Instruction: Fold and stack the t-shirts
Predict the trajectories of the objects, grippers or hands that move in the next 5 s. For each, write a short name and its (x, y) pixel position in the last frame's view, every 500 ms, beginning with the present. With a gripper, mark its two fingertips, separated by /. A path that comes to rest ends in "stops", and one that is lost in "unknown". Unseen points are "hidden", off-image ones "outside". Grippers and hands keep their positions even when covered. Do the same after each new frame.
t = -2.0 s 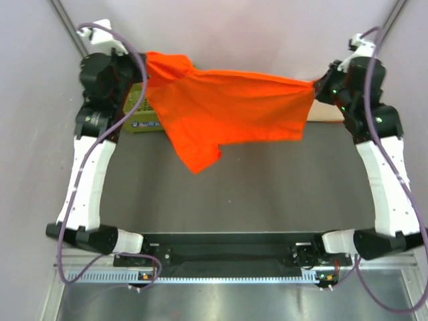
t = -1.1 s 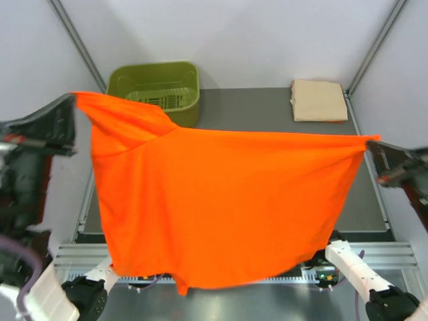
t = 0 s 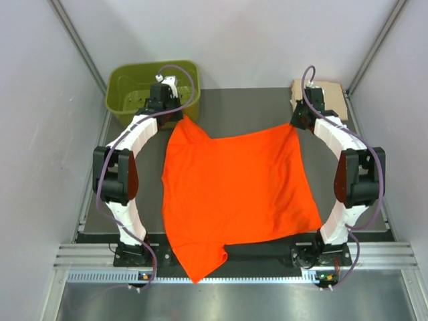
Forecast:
orange t-shirt: (235, 191) (236, 189) (236, 193) (237, 198) (237, 201) stops
robot's left gripper: (181, 114)/(181, 114) (180, 116)/(180, 116) (174, 125)/(174, 125) (171, 144)/(171, 144) (173, 166)/(173, 166) (163, 160)/(175, 158) (160, 160)/(170, 158) (165, 161)/(173, 159) (163, 165)/(171, 163) (165, 168)/(172, 167) (168, 173)/(168, 173)
robot's right gripper: (294, 123)/(294, 123) (296, 124)/(296, 124) (299, 140)/(300, 140) (302, 147)/(303, 147) (302, 160)/(304, 160) (293, 147)/(307, 151) (287, 149)/(298, 152) (288, 146)/(299, 149) (294, 146)/(307, 149) (290, 149)/(301, 153) (299, 151)/(299, 151)

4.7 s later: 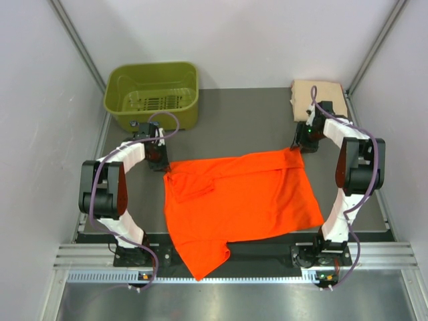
orange t-shirt: (237, 202) (238, 201) (238, 201) (239, 201) (239, 201) (239, 201) (239, 201) (239, 201) (239, 201) (236, 192) (232, 177)
robot's left gripper: (169, 170)/(170, 170) (167, 172)/(167, 172) (160, 168)/(168, 166) (186, 174)/(191, 174) (183, 187)/(191, 186) (163, 167)/(177, 165) (161, 165)/(173, 160) (163, 168)/(175, 163) (165, 169)/(174, 166) (168, 160)/(168, 160) (165, 139)/(165, 139)
robot's right gripper: (292, 150)/(301, 152) (301, 152)/(301, 152) (298, 150)/(310, 153) (300, 166)/(303, 167) (300, 166)/(307, 169) (298, 145)/(311, 149) (296, 149)/(302, 151) (298, 150)/(299, 150) (298, 150)/(298, 150) (297, 146)/(297, 146) (295, 128)/(295, 128)

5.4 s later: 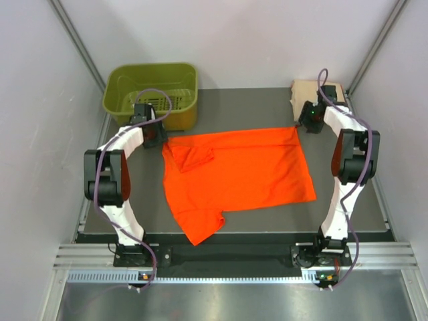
orange t-shirt: (233, 175) (233, 175) (233, 175) (233, 175) (233, 175) (233, 174) (234, 174) (234, 173) (234, 172) (236, 169) (235, 161)
robot's left gripper: (155, 146)/(166, 142) (172, 168)/(184, 166) (195, 218)/(206, 220) (193, 236)/(204, 237) (190, 241)/(197, 243) (196, 243)/(196, 243) (197, 227)/(197, 227) (195, 220)/(195, 220) (193, 218)/(193, 218) (188, 189)/(188, 189) (183, 163)/(183, 163)
robot's right gripper: (297, 127)/(307, 131) (295, 155)/(310, 156) (282, 176)/(296, 176) (281, 175)/(295, 175) (281, 178)/(296, 178) (300, 180)/(313, 184) (316, 193)/(326, 200) (313, 196)/(320, 201) (316, 198)/(316, 198) (316, 190)/(316, 190) (309, 166)/(309, 166)

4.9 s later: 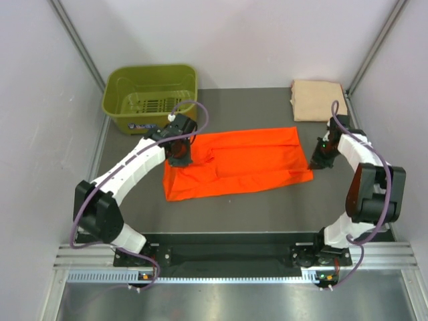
robot's left gripper: (184, 166)/(184, 166) (186, 148)/(186, 148) (185, 143)/(185, 143) (184, 144)/(184, 144) (184, 146)/(184, 146) (184, 146)/(184, 146) (183, 146)/(183, 146) (183, 147)/(183, 147) (183, 141)/(183, 141) (180, 139)/(184, 139) (173, 151)/(183, 151)
robot's right gripper: (310, 168)/(310, 168) (305, 154)/(305, 154) (303, 154)/(303, 154) (302, 153)/(302, 153) (302, 154)/(302, 154) (301, 153)/(301, 153) (300, 153)/(300, 153) (300, 153)/(300, 153) (300, 153)/(300, 153) (298, 152)/(302, 153) (300, 144)/(313, 147)

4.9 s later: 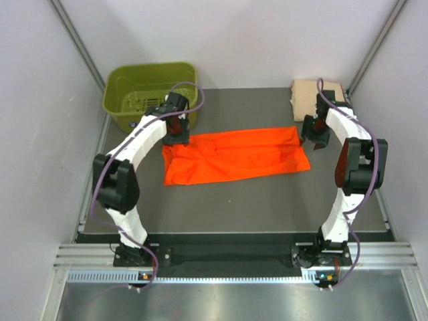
robot's left gripper: (173, 146)/(184, 146) (180, 169)/(183, 169) (171, 186)/(173, 185) (171, 180)/(173, 179) (168, 188)/(170, 187) (165, 180)/(167, 179) (172, 182)/(174, 181) (168, 187)/(170, 186) (162, 165)/(171, 161) (170, 172)/(178, 168) (169, 189)/(179, 182)
robot's right gripper: (301, 146)/(313, 149) (278, 157)/(281, 158) (284, 165)/(286, 165) (287, 165)/(289, 166) (289, 167)/(292, 168) (289, 162)/(295, 164) (292, 164)/(301, 166) (300, 168)/(310, 171) (290, 140)/(304, 144) (291, 123)/(303, 126) (291, 127)/(301, 129)

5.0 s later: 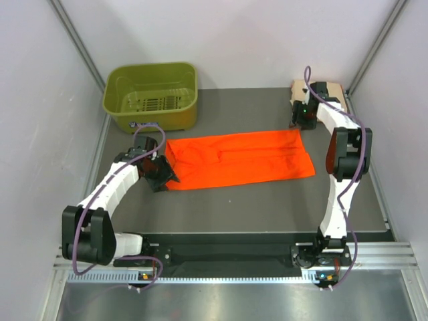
orange t-shirt: (238, 159) (238, 159) (238, 160) (244, 162) (261, 169) (263, 170) stops
robot's left gripper: (169, 189)/(179, 181) (169, 192)/(179, 184) (168, 197)/(178, 188) (168, 197)/(179, 187) (171, 192)/(182, 183) (179, 181)/(191, 169) (187, 173)/(198, 162) (189, 171)/(199, 159) (190, 167)/(198, 157) (191, 163)/(196, 156) (193, 162)/(196, 159)
robot's right gripper: (290, 127)/(301, 129) (292, 132)/(298, 133) (295, 135)/(295, 135) (305, 145)/(305, 145) (329, 182)/(329, 182) (324, 166)/(337, 177) (294, 136)/(310, 139) (238, 111)/(249, 110) (218, 125)/(225, 125) (213, 127)/(219, 127) (213, 129)/(214, 129)

